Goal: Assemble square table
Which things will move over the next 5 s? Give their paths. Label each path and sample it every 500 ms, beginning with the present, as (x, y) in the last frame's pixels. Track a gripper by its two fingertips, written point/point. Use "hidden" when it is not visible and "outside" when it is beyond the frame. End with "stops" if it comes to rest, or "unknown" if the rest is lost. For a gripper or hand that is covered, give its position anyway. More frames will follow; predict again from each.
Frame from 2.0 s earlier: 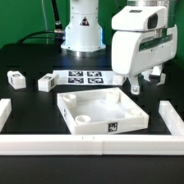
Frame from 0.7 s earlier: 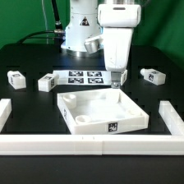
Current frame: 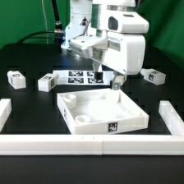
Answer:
white square tabletop: (101, 111) (101, 111) (101, 111) (101, 111) (101, 111) (108, 112) (128, 118) (134, 120) stops
gripper: (113, 88)/(99, 80) (108, 91)/(95, 82) (94, 97)/(83, 88) (93, 101)/(85, 93) (89, 97)/(89, 97) (89, 97)/(89, 97) (117, 104)/(116, 103) (126, 105)/(126, 104) (126, 108)/(125, 102) (127, 113)/(124, 98) (127, 113)/(124, 98)

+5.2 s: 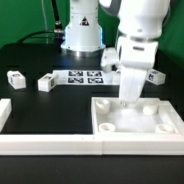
white table leg: (154, 76) (154, 76) (154, 76) (154, 76) (154, 76) (154, 76) (154, 76) (154, 76) (154, 76) (153, 76) (149, 62)
gripper: (126, 101)/(128, 88) (146, 78)/(157, 70) (152, 78)/(171, 74) (162, 65)/(175, 62) (156, 70)/(171, 67) (157, 73)/(171, 70) (154, 75)/(169, 73) (152, 74)/(166, 72) (154, 75)/(163, 73) (155, 74)/(162, 73) (155, 67)/(162, 66)

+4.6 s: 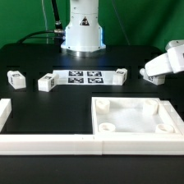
white table leg: (153, 76) (148, 58) (146, 54) (147, 54) (153, 56) (145, 62) (148, 71) (162, 87) (168, 99) (169, 105) (170, 111)
gripper: (155, 74)/(162, 73) (154, 61)/(162, 60) (139, 43)/(148, 42) (143, 43)/(154, 42) (146, 46)/(157, 45) (136, 51)/(149, 50) (133, 58)/(145, 57) (157, 77)/(171, 75) (156, 89)/(169, 87) (157, 99)/(170, 96) (160, 100)/(173, 98)

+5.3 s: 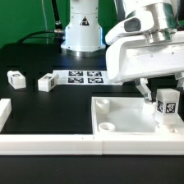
white table leg: (167, 109) (168, 109) (168, 109) (168, 109) (169, 110) (169, 110) (169, 109) (167, 109) (165, 110) (171, 111) (171, 111)
gripper: (155, 101)/(176, 97) (151, 102)/(180, 97) (149, 101)/(178, 95) (160, 100)/outside (156, 105)/outside (156, 106)/outside (163, 102)/(182, 101) (159, 102)/(176, 105) (155, 105)/(163, 110) (159, 102)/(172, 111) (154, 99)/outside

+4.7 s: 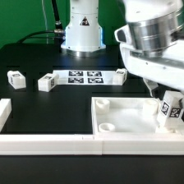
white table leg: (171, 111) (171, 111) (171, 111) (169, 111) (167, 111) (167, 111) (168, 112) (168, 112) (168, 112) (169, 112) (166, 112)
gripper: (158, 97)/outside (152, 100)/outside (153, 105)/outside (158, 106)/(179, 103) (159, 105)/(175, 106) (162, 104)/(172, 108) (160, 102)/(182, 109) (153, 104)/outside (154, 110)/outside (162, 108)/(178, 107) (161, 108)/(174, 112)

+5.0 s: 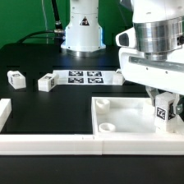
gripper: (161, 108)/(174, 112) (164, 107)/(173, 112) (166, 106)/(176, 114) (158, 106)/outside (157, 108)/outside (163, 108)/(180, 108) (161, 106)/(175, 109) (169, 105)/(177, 110) (156, 105)/outside (150, 107)/outside (159, 109)/(180, 108)

